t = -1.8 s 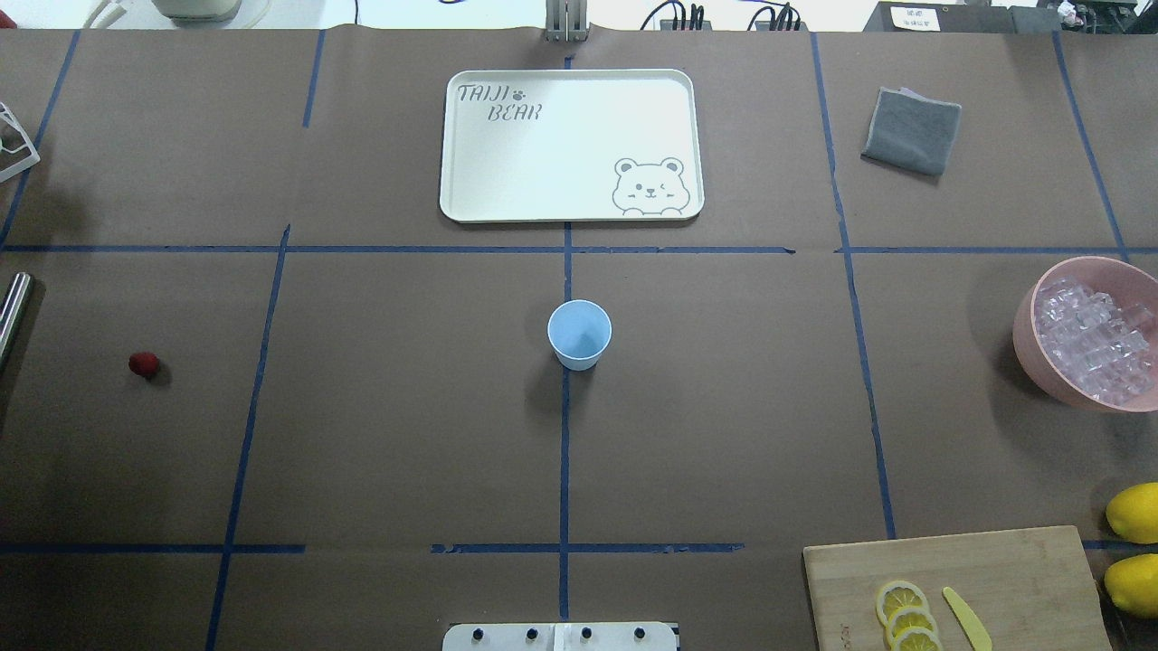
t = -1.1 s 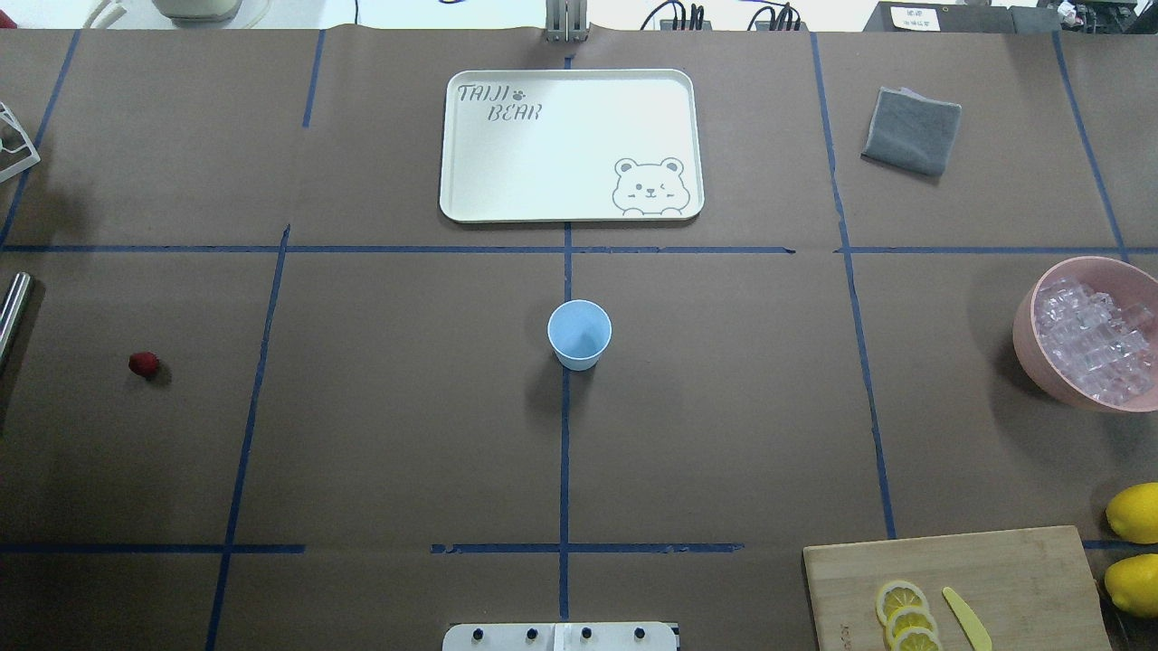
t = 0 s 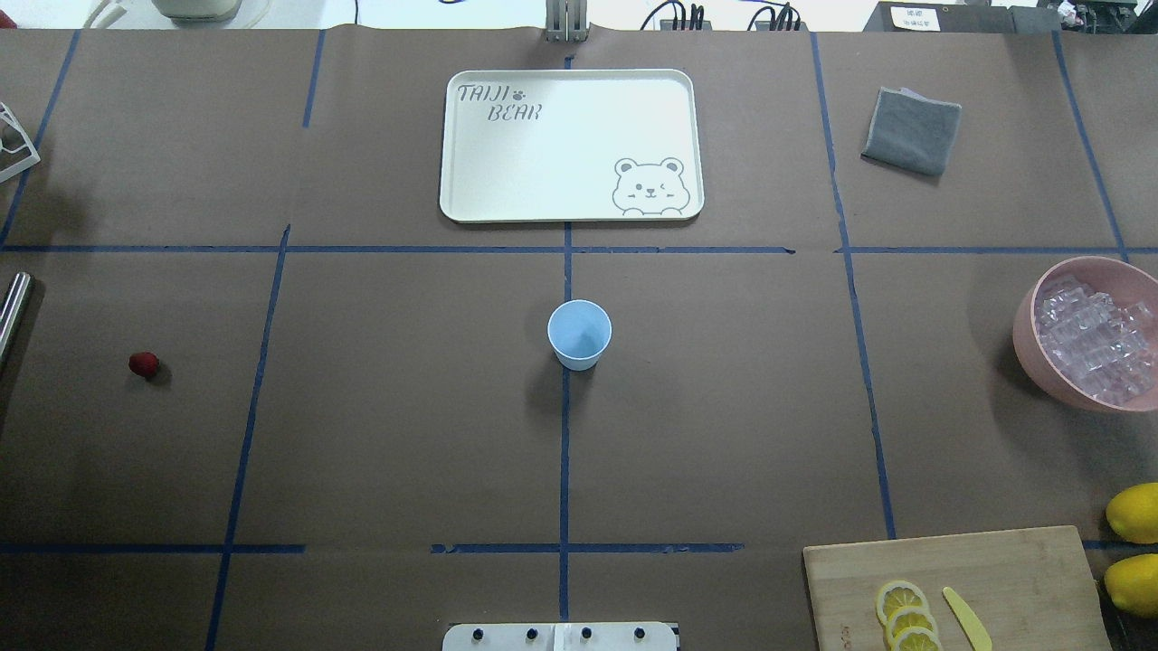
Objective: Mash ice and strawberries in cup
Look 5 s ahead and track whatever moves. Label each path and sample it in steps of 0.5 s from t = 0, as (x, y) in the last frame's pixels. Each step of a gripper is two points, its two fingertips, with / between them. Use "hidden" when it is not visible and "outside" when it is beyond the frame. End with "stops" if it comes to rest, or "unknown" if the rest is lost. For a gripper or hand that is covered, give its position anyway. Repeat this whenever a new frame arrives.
robot's right gripper: outside outside (1155, 287)/outside (1134, 321)/outside (1124, 337)/outside (1120, 343)/(1155, 324) (1120, 348)/(1155, 329) (1116, 351)/(1150, 333) (1116, 352)/(1148, 335) (1125, 347)/(1138, 340) outside

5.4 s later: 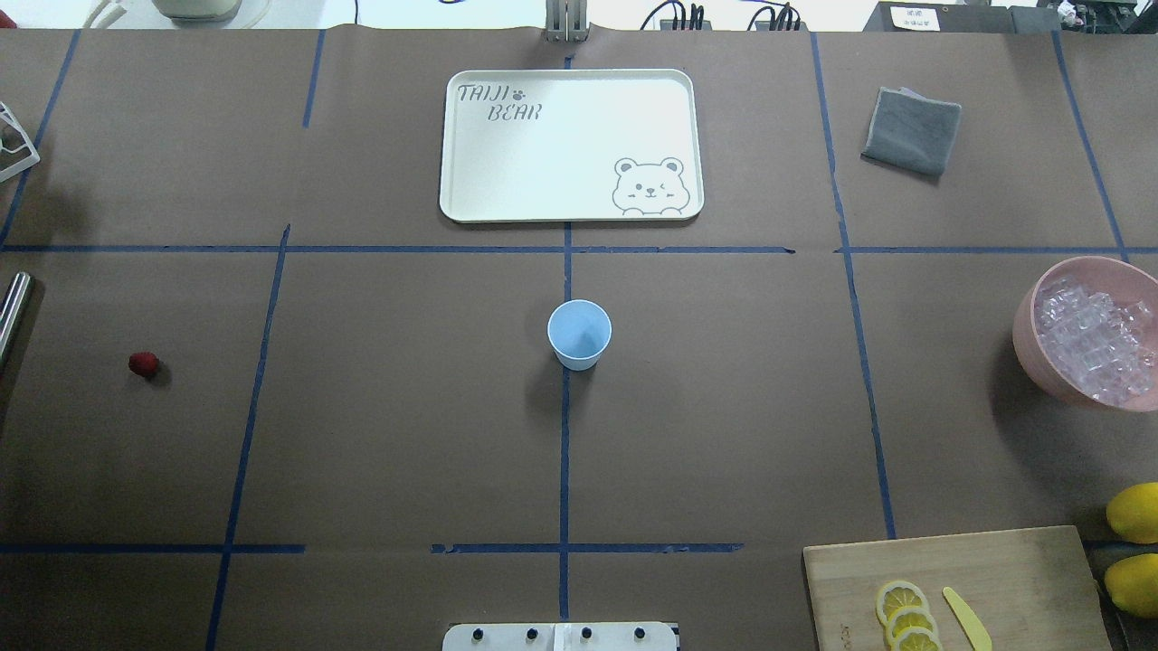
clear ice cube: hidden (957, 221) (746, 276) (624, 318) (601, 327) (590, 333) (579, 339) stops
robot's right gripper: outside (977, 223)/(994, 219) (736, 276)/(755, 275) (605, 324)/(622, 323) (565, 330)/(582, 330) (564, 330)/(582, 329) (553, 328)/(598, 327) (538, 323)/(611, 322) (576, 261)/(655, 265) (739, 241)/(822, 244) (918, 271)/(998, 258)

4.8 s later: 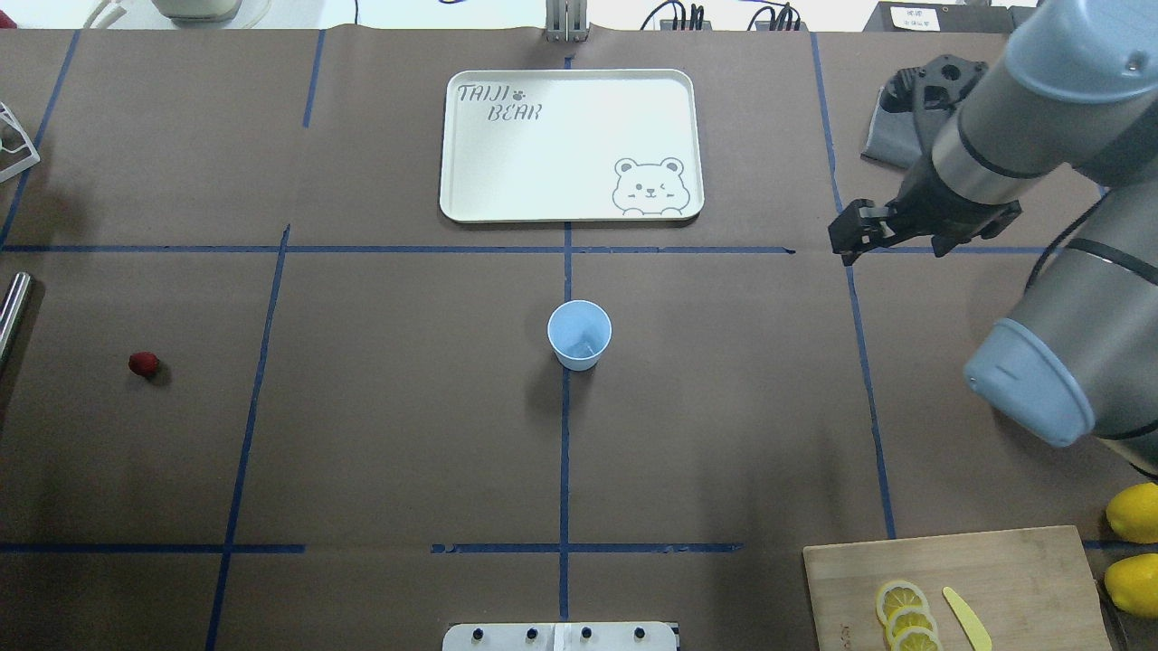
clear ice cube: hidden (1104, 374) (1104, 374) (1104, 374) (1104, 374) (1104, 374) (1104, 374) (1105, 375) (1099, 359) (1079, 317) (868, 277)
robot's right gripper: (847, 258)/(931, 250) (1011, 295)/(1085, 276) (1086, 327)/(1152, 302) (1094, 340)/(1153, 317) (1086, 358)/(1138, 337) (1078, 369)/(1122, 350) (1080, 372)/(1116, 356) (1085, 370)/(1106, 361) (1103, 375)/(1119, 368) (1062, 317)/(1079, 310) (854, 271)/(875, 268)

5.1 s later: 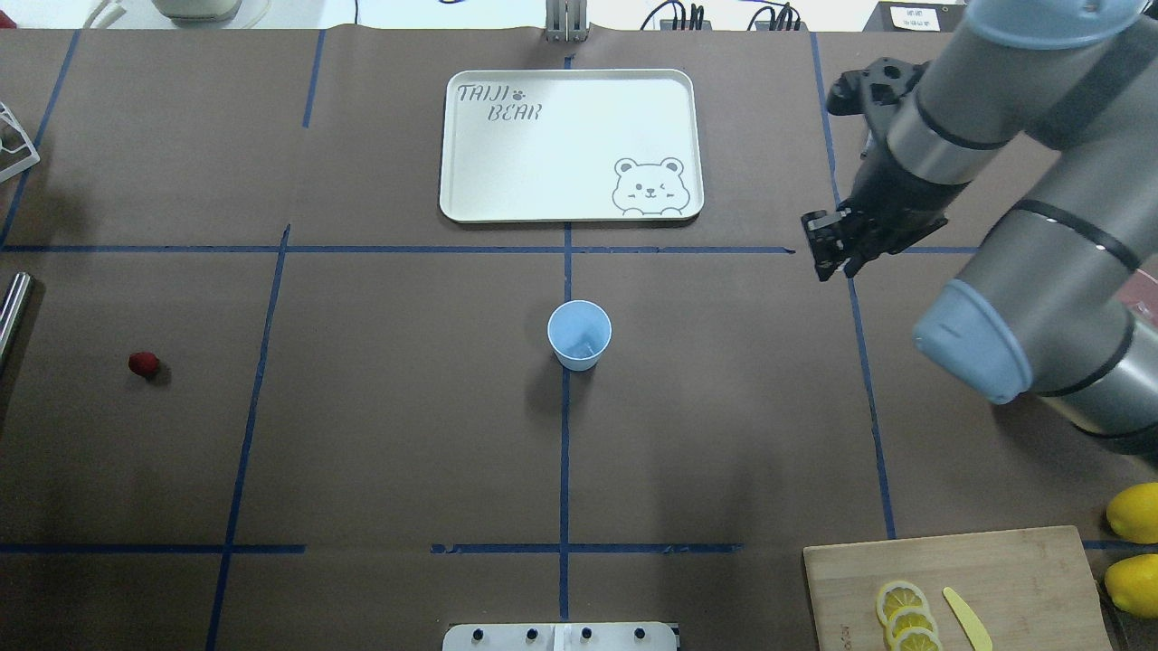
clear ice cube: (838, 271) (686, 298) (605, 317) (573, 323) (573, 328) (573, 332) stops
robot's right gripper: (821, 275)/(842, 272) (630, 309)/(651, 307) (579, 324)/(599, 324) (562, 329)/(582, 328) (563, 334)/(584, 333) (556, 336)/(596, 334) (538, 333)/(607, 330) (554, 315)/(631, 312) (704, 290)/(786, 286) (920, 294)/(1003, 277) (1031, 295)/(1108, 276)

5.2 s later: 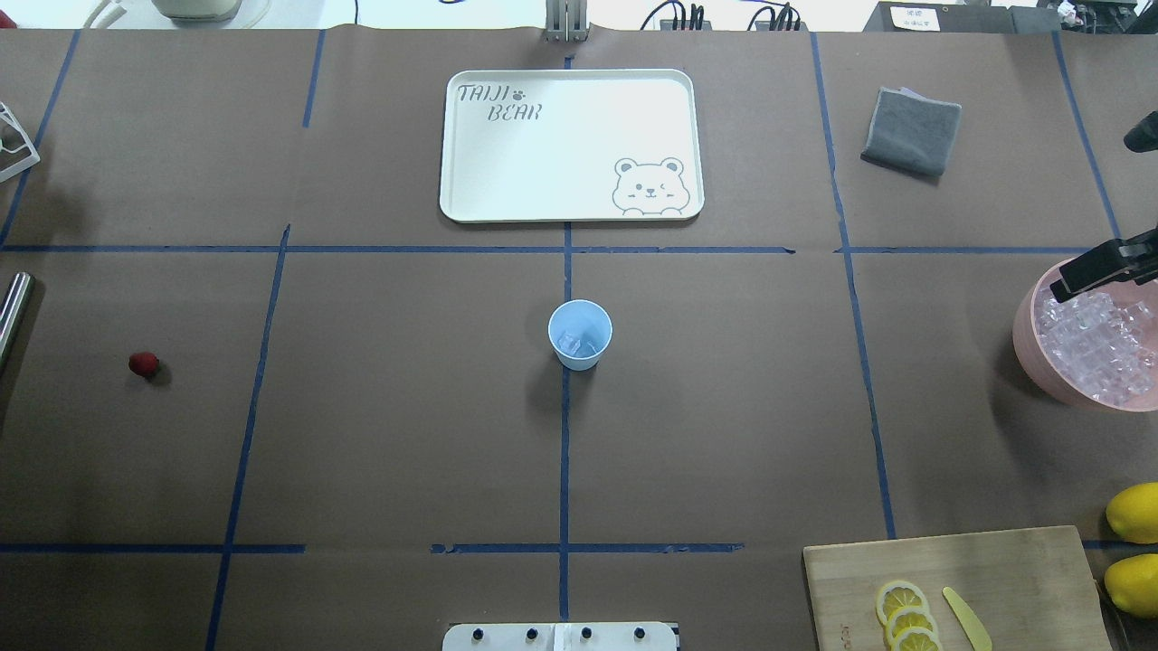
clear ice cube: (1097, 331) (1097, 331) (1097, 331) (1097, 331) (1097, 331) (1097, 331) (1097, 331) (1098, 328) (1062, 306) (1007, 275) (839, 281)
robot's right gripper: (1057, 294)/(1129, 277) (1080, 305)/(1149, 290) (1084, 312)/(1149, 297) (1086, 315)/(1143, 302) (1076, 326)/(1126, 314) (1074, 331)/(1119, 320) (1075, 333)/(1115, 323) (1083, 328)/(1098, 324) (1102, 318)/(1117, 314) (1041, 272)/(1058, 268) (811, 283)/(829, 280)

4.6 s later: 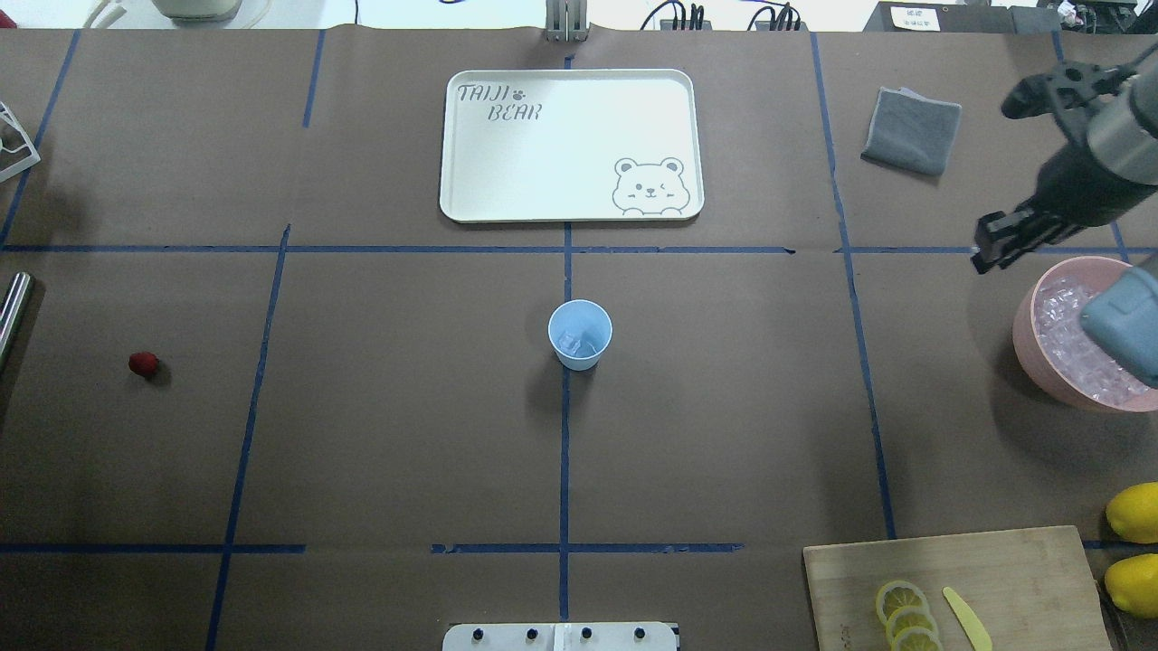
clear ice cube: (991, 266) (776, 288) (632, 310) (579, 325) (576, 333) stops
robot's left gripper: outside outside outside outside outside outside outside outside/(30, 260) (51, 321)/(121, 316) (106, 356)/(172, 350) (116, 362)/(180, 356)
robot's right gripper: (979, 268)/(996, 263) (750, 292)/(769, 290) (600, 319)/(618, 319) (567, 330)/(585, 330) (559, 330)/(587, 330) (544, 327)/(601, 327) (550, 284)/(626, 287) (662, 204)/(742, 207) (875, 141)/(953, 134) (1050, 154)/(1124, 139) (1115, 174)/outside

